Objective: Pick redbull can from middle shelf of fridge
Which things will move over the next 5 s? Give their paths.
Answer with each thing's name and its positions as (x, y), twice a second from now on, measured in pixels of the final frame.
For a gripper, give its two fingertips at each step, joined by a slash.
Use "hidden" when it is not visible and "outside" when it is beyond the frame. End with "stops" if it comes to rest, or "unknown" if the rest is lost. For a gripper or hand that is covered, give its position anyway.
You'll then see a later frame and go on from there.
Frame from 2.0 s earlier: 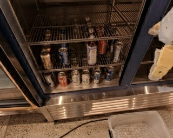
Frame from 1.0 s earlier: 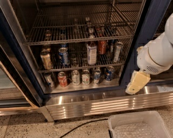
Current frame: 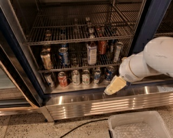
yellow two-finger gripper: (106, 93)/(122, 59) (102, 91)/(120, 61) (100, 89)/(120, 62) (99, 84)/(122, 62) (100, 80)/(124, 60) (101, 77)/(124, 60) (101, 76)/(125, 60) (101, 75)/(125, 60) (104, 71)/(126, 57) (105, 69)/(126, 57) (106, 68)/(126, 57)

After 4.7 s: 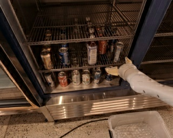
yellow two-finger gripper: (105, 69)/(126, 57) (105, 68)/(126, 57) (105, 68)/(126, 56) (105, 69)/(126, 56) (106, 71)/(128, 58) (107, 75)/(130, 60) (107, 78)/(131, 62) (104, 83)/(129, 66) (98, 92)/(123, 73) (95, 95)/(119, 74) (89, 95)/(114, 74)

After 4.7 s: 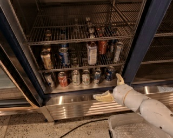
yellow two-finger gripper: (94, 96)/(117, 74) (86, 94)/(112, 75) (79, 92)/(106, 76) (78, 85)/(107, 74) (84, 74)/(116, 71) (90, 68)/(122, 68) (93, 65)/(125, 67) (96, 64)/(123, 65) (99, 63)/(121, 64) (100, 63)/(123, 63) (100, 63)/(126, 63)

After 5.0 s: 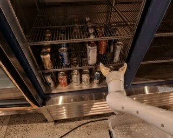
yellow two-finger gripper: (100, 63)/(126, 63) (101, 60)/(123, 60) (101, 57)/(120, 57) (101, 56)/(120, 55) (102, 54)/(122, 54) (105, 52)/(125, 53) (107, 51)/(127, 51) (109, 49)/(126, 50) (111, 48)/(124, 50) stops

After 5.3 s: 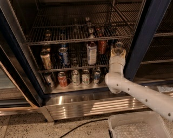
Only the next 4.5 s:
slim silver Red Bull can: (118, 52) (121, 50) (122, 48) (119, 51) (116, 54) (114, 57) (114, 57) (111, 59) (111, 62) (111, 64)
yellow two-finger gripper: (113, 48)/(124, 49) (116, 45)/(128, 47) (117, 43)/(130, 45) (114, 47)/(126, 47) (111, 51)/(123, 50) (109, 54)/(121, 52) (108, 55)/(121, 53) (106, 57)/(119, 54) (105, 61)/(118, 56) (105, 64)/(119, 57)

